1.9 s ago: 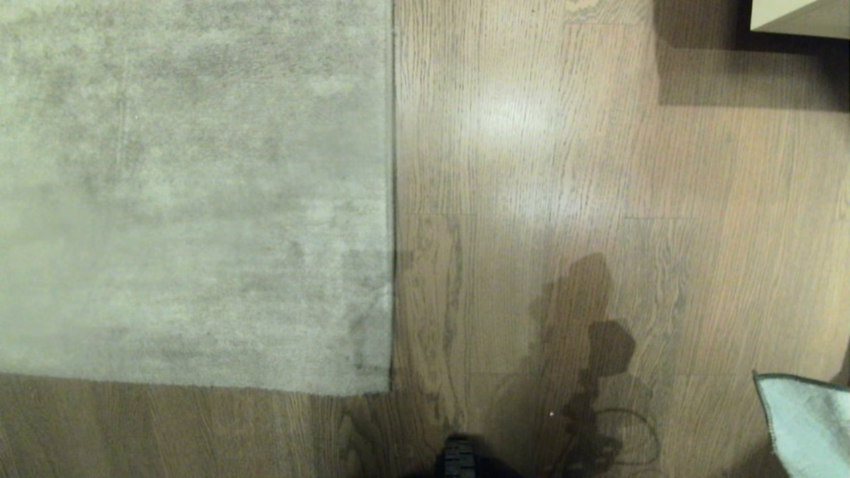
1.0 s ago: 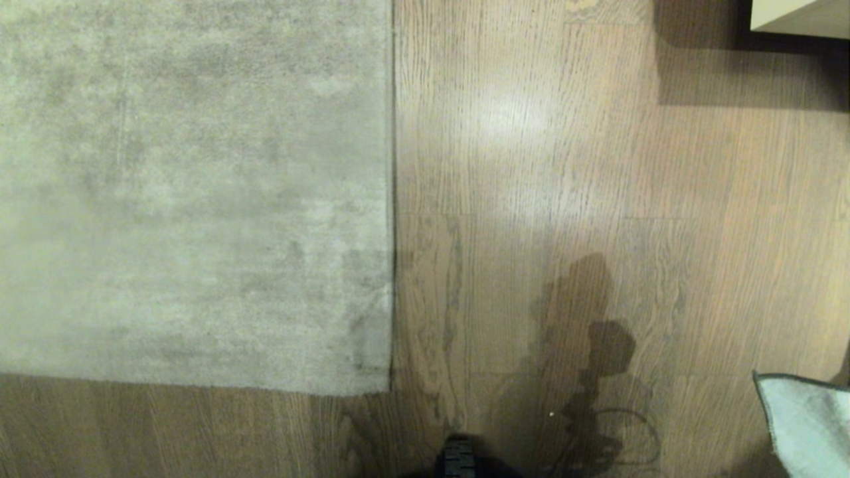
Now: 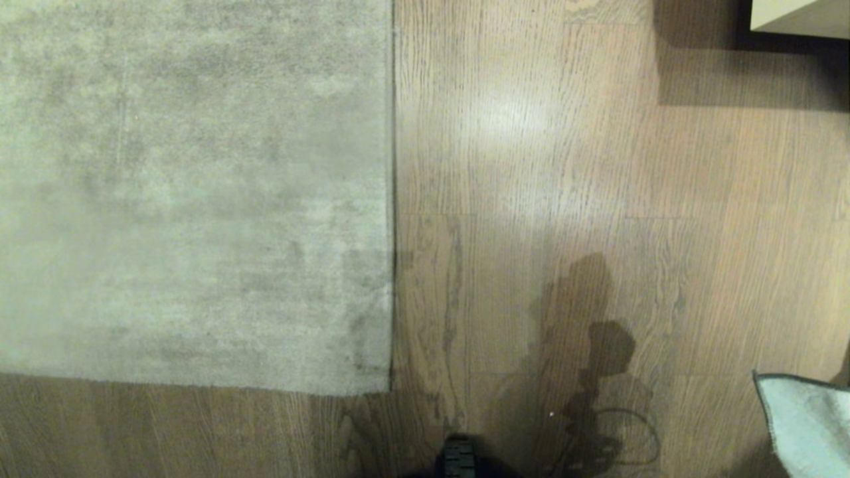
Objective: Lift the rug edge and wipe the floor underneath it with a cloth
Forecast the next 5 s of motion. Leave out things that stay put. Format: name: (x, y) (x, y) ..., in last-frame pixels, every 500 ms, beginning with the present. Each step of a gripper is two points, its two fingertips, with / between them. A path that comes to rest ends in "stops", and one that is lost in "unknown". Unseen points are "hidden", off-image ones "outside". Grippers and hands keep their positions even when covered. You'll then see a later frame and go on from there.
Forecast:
robot's left gripper: outside outside outside (210, 432)/(211, 433) (296, 394)/(298, 395) (331, 392)/(341, 397) (329, 372)/(371, 390) (323, 348)/(377, 366) (342, 326)/(397, 340) (335, 313)/(388, 327) (340, 304)/(393, 318)

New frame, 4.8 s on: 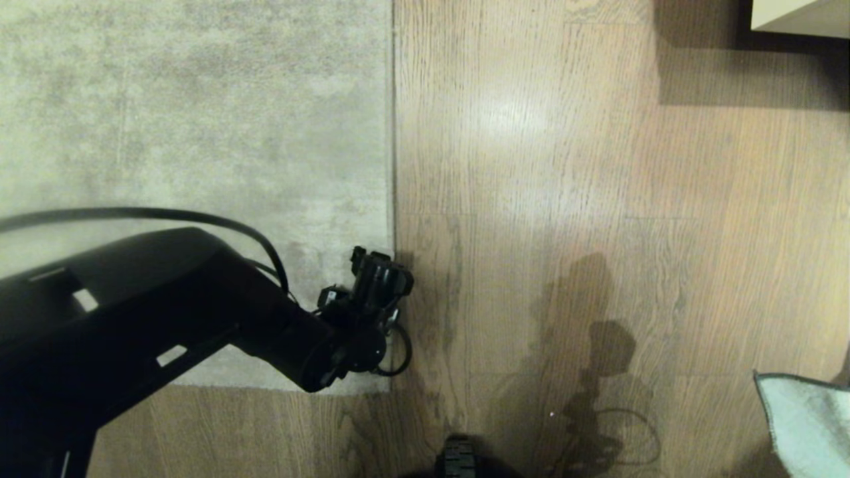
light grey rug: (197, 193) (197, 193) (197, 193) (196, 192) (193, 190) (191, 188) (187, 185) (183, 181) (183, 181) (187, 184) (190, 188)
robot's left gripper: (335, 308)/(388, 322) (359, 300)/(413, 314) (357, 302)/(411, 317) (342, 306)/(394, 320) (334, 312)/(385, 326) (291, 320)/(344, 339) (257, 303)/(311, 327) (239, 278)/(297, 305) (224, 282)/(283, 309) (282, 266)/(335, 290) (308, 236)/(360, 260)

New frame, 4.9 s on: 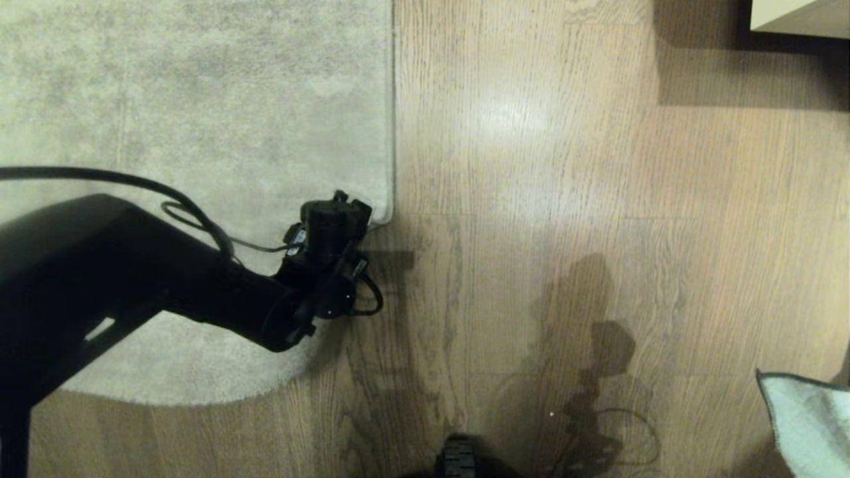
robot's left gripper: (304, 244)/(356, 268) (310, 230)/(362, 254) (296, 270)/(346, 301) (279, 301)/(333, 332) (271, 309)/(326, 339) (269, 308)/(324, 338) (302, 302)/(356, 331) (324, 299)/(377, 330) (295, 309)/(345, 347) (274, 297)/(323, 338) (287, 283)/(338, 324)

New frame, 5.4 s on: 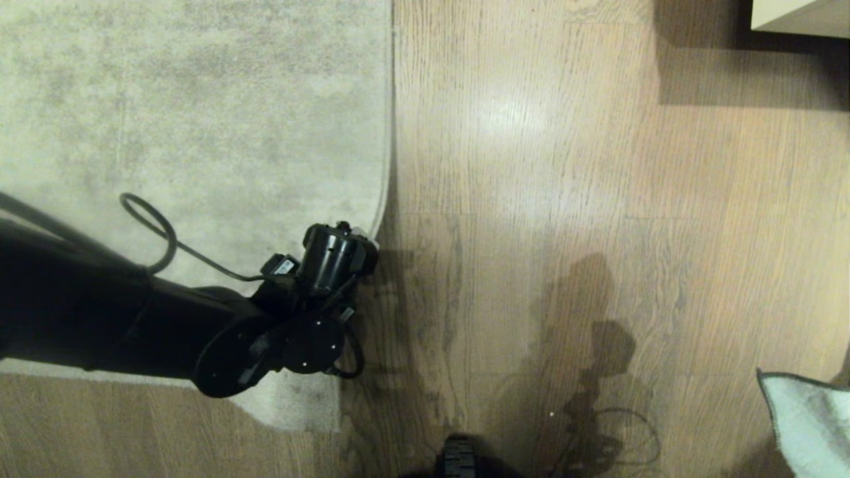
light grey rug: (190, 190) (187, 187) (188, 188) (188, 188) (186, 187) (184, 185) (180, 180) (176, 174) stops
robot's left gripper: (287, 280)/(338, 320) (275, 296)/(326, 337) (275, 318)/(328, 358) (281, 344)/(315, 366) (292, 367)/(296, 370) (278, 359)/(283, 362) (252, 343)/(258, 346) (237, 315)/(242, 319) (221, 295)/(227, 299) (217, 298)/(223, 301) (202, 307)/(208, 310)

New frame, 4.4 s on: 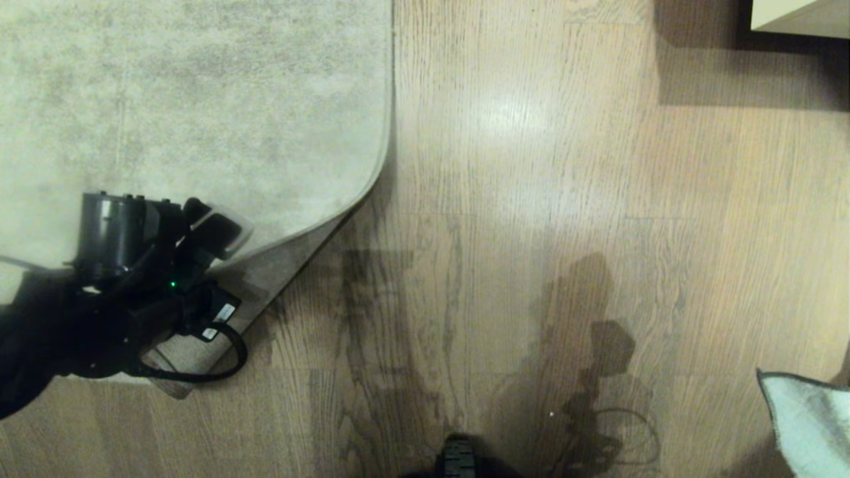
robot's left gripper: (218, 297)/(223, 300) (206, 305)/(211, 308) (191, 311)/(197, 314) (190, 310)/(196, 313) (190, 312)/(196, 315) (188, 312)/(194, 315) (185, 321)/(191, 323) (184, 317)/(190, 319) (183, 322)/(189, 324) (176, 340)/(182, 343) (169, 342)/(175, 345)

